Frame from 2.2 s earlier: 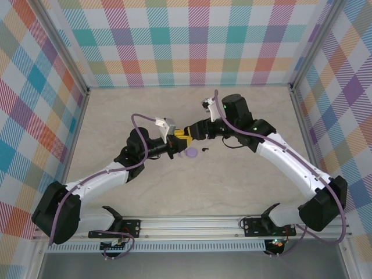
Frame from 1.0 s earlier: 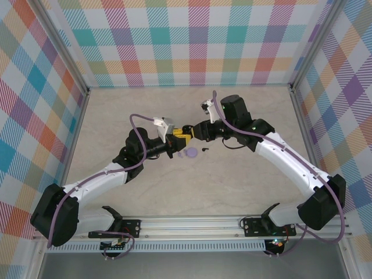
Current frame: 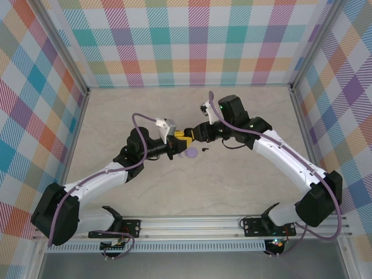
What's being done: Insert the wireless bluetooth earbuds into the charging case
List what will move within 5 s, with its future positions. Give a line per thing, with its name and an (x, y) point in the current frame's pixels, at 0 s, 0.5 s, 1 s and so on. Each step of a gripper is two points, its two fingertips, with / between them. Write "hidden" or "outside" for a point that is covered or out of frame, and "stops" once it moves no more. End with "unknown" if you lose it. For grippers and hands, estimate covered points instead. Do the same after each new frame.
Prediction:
black charging case: (189, 135) (188, 133) (183, 135) (180, 137) stops
black earbud: (205, 149) (205, 149) (205, 149) (205, 149) (205, 149) hidden hidden (212, 146) stops
black earbud: (191, 134) (189, 132) (185, 134) (182, 137) stops
robot's left gripper: (189, 137)/(191, 139) (187, 135)/(189, 137) (183, 137)/(185, 139) (179, 140)/(181, 143) stops
robot's right gripper: (192, 134)/(196, 132) (197, 130)/(204, 128) (205, 133)/(213, 132) (205, 146)/(214, 144) (203, 147)/(212, 143) (202, 150)/(212, 145) (203, 150)/(213, 145) (207, 146)/(215, 143) (210, 145)/(219, 142) (210, 144)/(217, 143) (210, 145)/(216, 145)

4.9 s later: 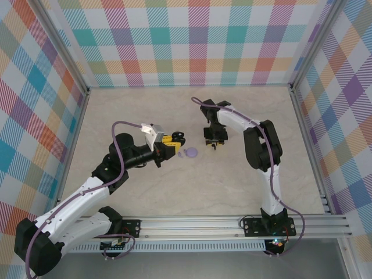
black charging case: (178, 139) (178, 139) (178, 139) (179, 139) (178, 139) (180, 141) (184, 138) (186, 136) (179, 135) (176, 136) (176, 137)
black earbud: (214, 146) (214, 146) (214, 146) (213, 147) (216, 146) (213, 142) (208, 152) (206, 162) (215, 171) stops
robot's left gripper: (177, 141)/(179, 144) (177, 141)/(179, 144) (177, 141)/(179, 144) (178, 141)/(180, 144) (178, 141)/(180, 143) (178, 142)/(181, 143) (182, 142)/(185, 143) (186, 137)/(188, 138) (178, 136)/(181, 137) (174, 137)/(177, 139) (174, 138)/(177, 139)
robot's right gripper: (210, 145)/(216, 145) (210, 146)/(216, 146) (210, 146)/(216, 146) (211, 146)/(215, 146) (212, 145)/(216, 145) (209, 140)/(213, 139) (203, 129)/(207, 129) (197, 125)/(202, 124) (208, 135)/(217, 135) (209, 167)/(217, 168) (210, 175)/(219, 176)

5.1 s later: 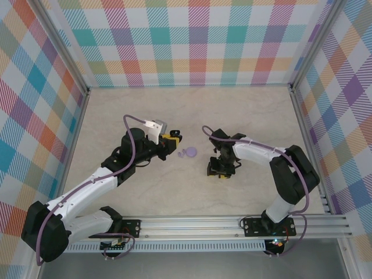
black earbud: (216, 173) (217, 173) (216, 170) (213, 167) (212, 167) (212, 165) (213, 164) (212, 162) (212, 160) stops
robot's right gripper: (210, 176)/(219, 177) (213, 176)/(220, 177) (211, 171)/(219, 171) (209, 165)/(216, 164) (208, 165)/(214, 165) (209, 167)/(214, 166) (210, 166)/(213, 165) (210, 158)/(213, 156) (206, 159)/(216, 153) (204, 156)/(213, 156) (206, 155)/(214, 158)

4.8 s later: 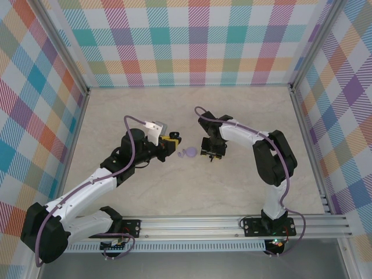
black charging case: (175, 138) (175, 138) (175, 138) (175, 138) (175, 138) (176, 139) (176, 139) (176, 139) (176, 139) (180, 142) (185, 146)
black earbud: (211, 158) (211, 158) (211, 158) (211, 158) (212, 159) (212, 159) (212, 159) (213, 159) (212, 159) (210, 153) (207, 146)
black earbud: (175, 138) (175, 138) (175, 138) (175, 138) (175, 138) (176, 139) (176, 139) (176, 139) (176, 139) (180, 142) (186, 145)
robot's left gripper: (173, 140)/(176, 141) (173, 140)/(176, 141) (174, 140)/(176, 141) (174, 140)/(176, 141) (174, 140)/(176, 141) (174, 140)/(177, 142) (174, 140)/(177, 142) (174, 140)/(177, 142) (174, 140)/(177, 142) (177, 145)/(180, 146) (184, 152)/(187, 153)
robot's right gripper: (205, 155)/(213, 157) (207, 157)/(214, 159) (208, 158)/(214, 159) (209, 158)/(212, 158) (209, 158)/(214, 158) (209, 158)/(214, 158) (208, 158)/(215, 157) (208, 157)/(214, 157) (210, 157)/(213, 157) (213, 155)/(216, 155) (208, 145)/(212, 145)

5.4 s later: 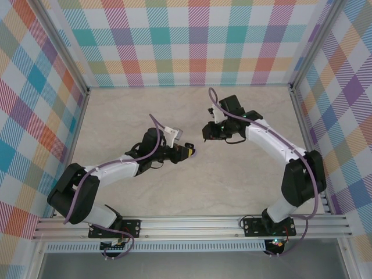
black charging case: (189, 149) (194, 145) (194, 143) (195, 142) (196, 142) (195, 141) (194, 141) (194, 140) (193, 140) stops
black earbud: (205, 139) (203, 133) (201, 136) (199, 138) (198, 138) (198, 138) (196, 139) stops
black earbud: (190, 148) (194, 144) (195, 142) (196, 142) (196, 142) (196, 141) (195, 140) (194, 139) (193, 139) stops
robot's left gripper: (188, 150)/(191, 151) (193, 146)/(194, 148) (194, 144)/(196, 146) (194, 144)/(196, 146) (195, 145)/(196, 147) (194, 143)/(196, 145) (194, 142)/(195, 144) (194, 142)/(195, 144) stops
robot's right gripper: (203, 136)/(206, 135) (202, 128)/(205, 128) (197, 131)/(200, 130) (196, 131)/(199, 130) (196, 132)/(199, 131) (195, 132)/(198, 130) (195, 133)/(198, 131) (194, 134)/(197, 133) (193, 135)/(196, 133) (193, 136)/(195, 134) (191, 138)/(195, 136)

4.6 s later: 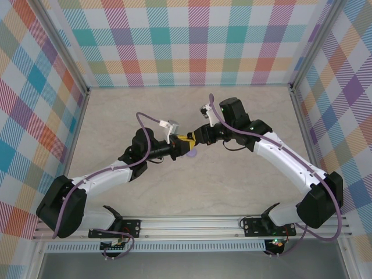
black charging case: (192, 139) (192, 138) (191, 138) (189, 136) (190, 137) (192, 139) (194, 141) (190, 137) (179, 128) (171, 129) (171, 131)
robot's left gripper: (192, 141)/(194, 142) (192, 140)/(194, 141) (190, 140)/(192, 141) (189, 137)/(191, 139) (188, 137)/(190, 139) (191, 141)/(192, 143) (194, 143)/(196, 146) (191, 138)/(193, 140) (176, 124)/(179, 124) (170, 131)/(172, 130) (167, 135)/(171, 134)
robot's right gripper: (193, 136)/(195, 134) (191, 138)/(196, 135) (192, 138)/(198, 135) (195, 138)/(201, 135) (201, 133)/(207, 131) (199, 134)/(200, 134) (197, 135)/(197, 134) (203, 134)/(205, 133) (210, 134)/(213, 133) (212, 136)/(214, 136) (211, 137)/(214, 137)

